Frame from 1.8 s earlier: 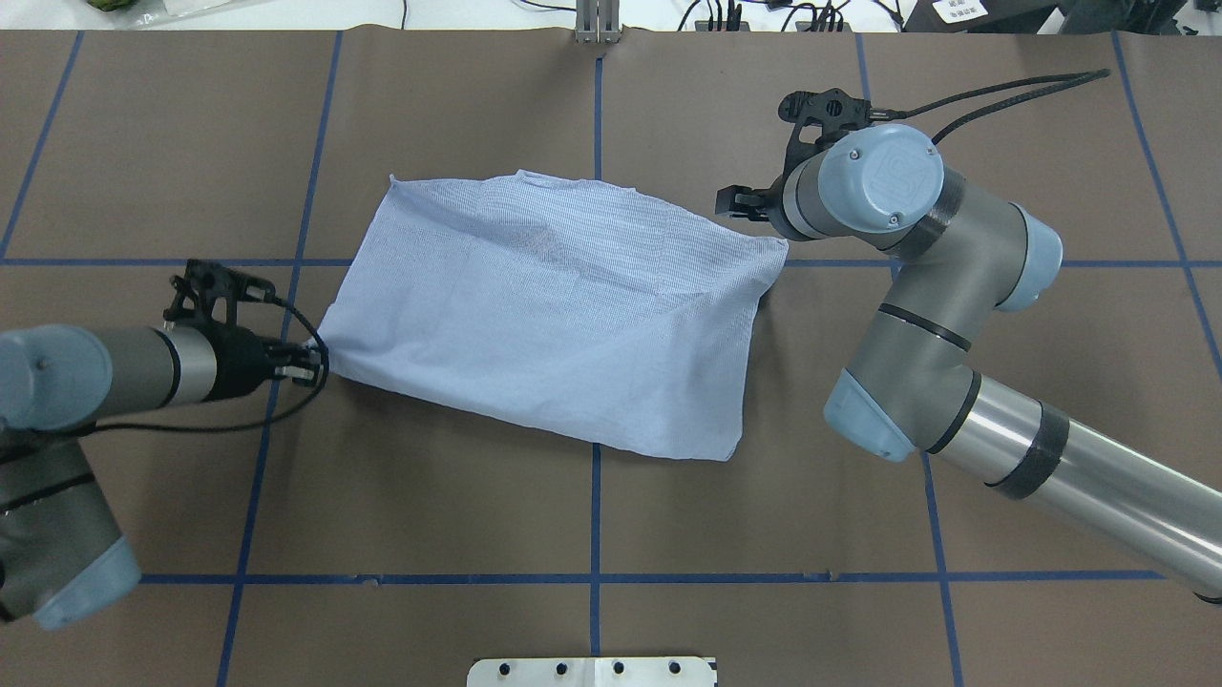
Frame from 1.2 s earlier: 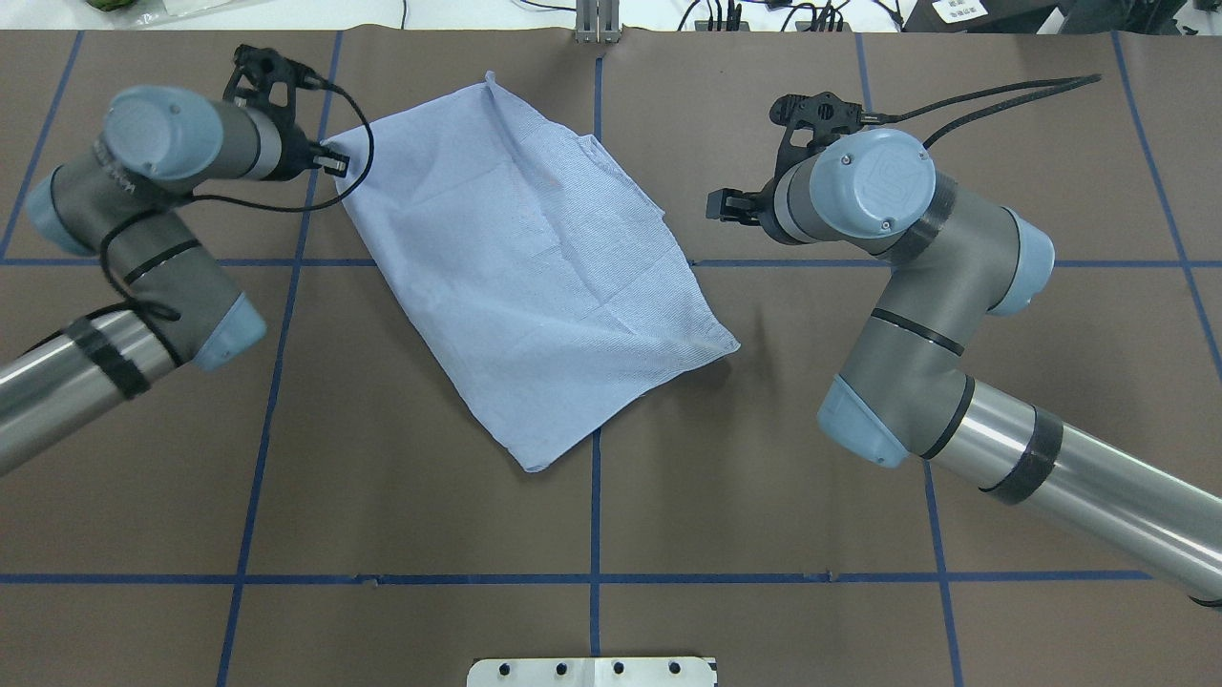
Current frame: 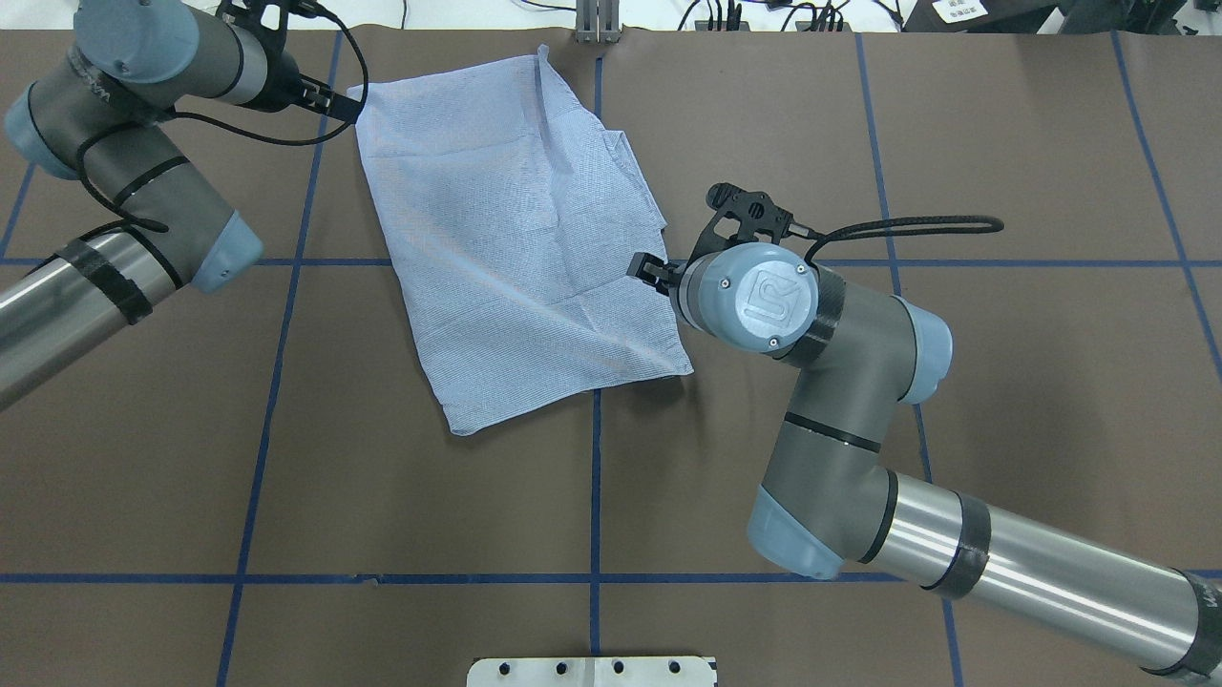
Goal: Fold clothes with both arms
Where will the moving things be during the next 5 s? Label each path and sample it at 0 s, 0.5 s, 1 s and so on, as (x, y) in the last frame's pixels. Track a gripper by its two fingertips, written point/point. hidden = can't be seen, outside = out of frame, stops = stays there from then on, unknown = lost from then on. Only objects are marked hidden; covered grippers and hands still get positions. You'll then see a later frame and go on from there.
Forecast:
robot's left gripper: (296, 83)/(356, 111) (295, 93)/(355, 121) (293, 95)/(353, 123) (293, 98)/(352, 126) (292, 99)/(352, 127) (293, 98)/(353, 126) (318, 145)/(379, 163) (367, 301)/(428, 307) (403, 394)/(465, 390) (430, 423)/(479, 420) (449, 427)/(484, 425)
robot's right gripper: (652, 275)/(717, 304) (646, 330)/(706, 368) (627, 355)/(685, 393) (613, 351)/(665, 384) (628, 358)/(650, 372) (635, 359)/(636, 360) stops

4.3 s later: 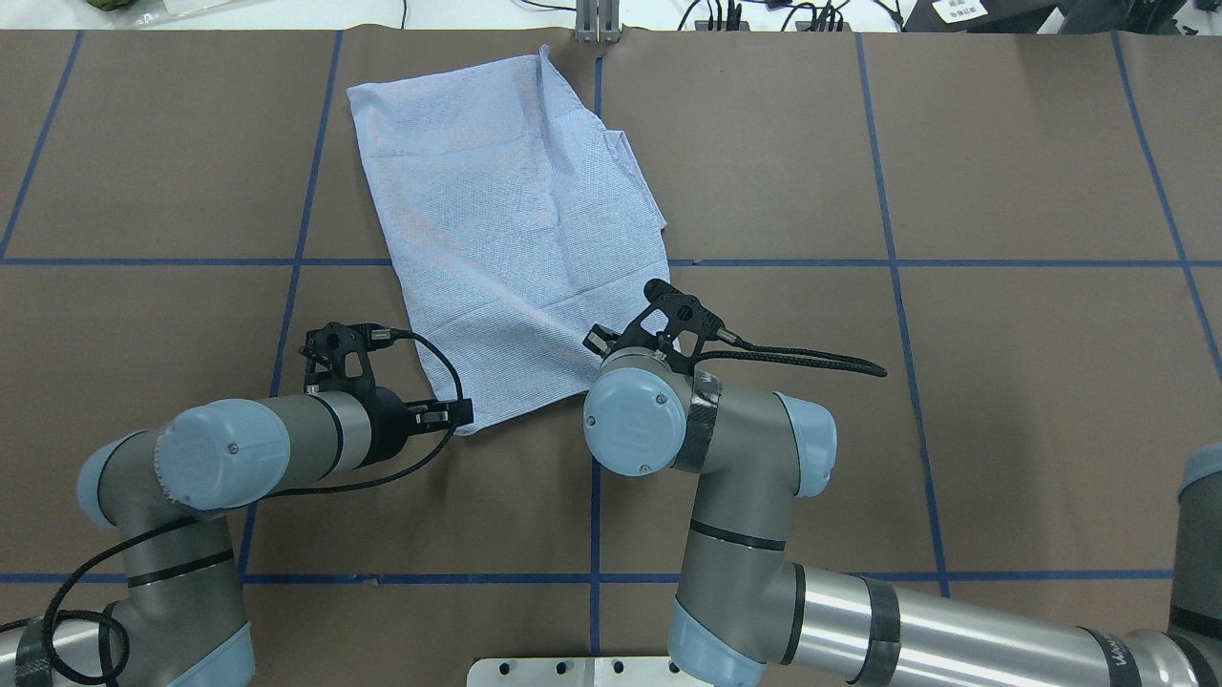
light blue striped shirt: (517, 246) (518, 245) (519, 245) (523, 251) (556, 326) (567, 386) (560, 375) (550, 349) (542, 317) (538, 296) (537, 290)
robot's left gripper: (418, 412)/(471, 408) (443, 427)/(486, 424) (464, 425)/(475, 424) (489, 418)/(490, 418) (527, 478)/(528, 478) (505, 522)/(506, 522) (474, 408)/(475, 408) (444, 268)/(445, 268) (448, 203)/(449, 203) (430, 184)/(430, 184) (412, 177)/(448, 187)
robot's right gripper: (635, 351)/(636, 351) (636, 351)/(637, 352) (638, 351)/(639, 352) (661, 370)/(662, 370) (688, 481)/(690, 482) (711, 540)/(712, 541) (671, 406)/(673, 406) (665, 302)/(666, 303) (612, 237)/(613, 237) (614, 216)/(615, 216) (586, 195)/(628, 208)

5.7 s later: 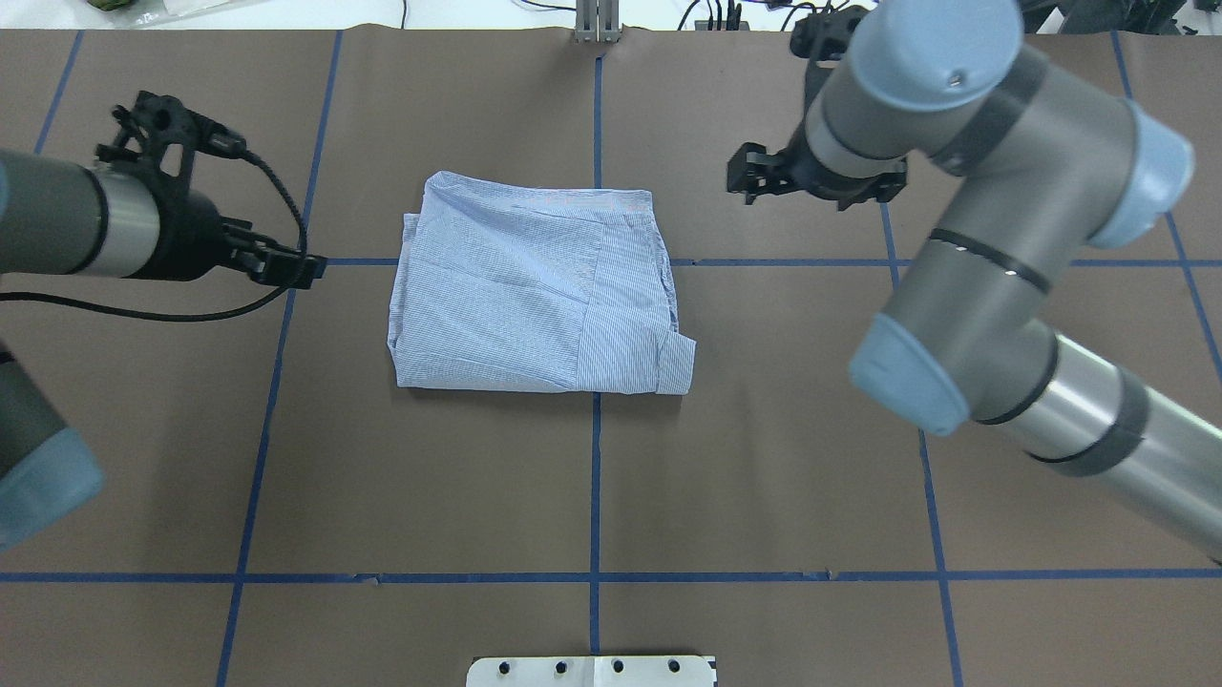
robot's left gripper: (249, 230)/(319, 264) outside/(35, 234) outside outside outside outside outside outside outside stops
robot's right gripper: (755, 196)/(839, 201) (1080, 196)/(1167, 174) outside outside outside stops

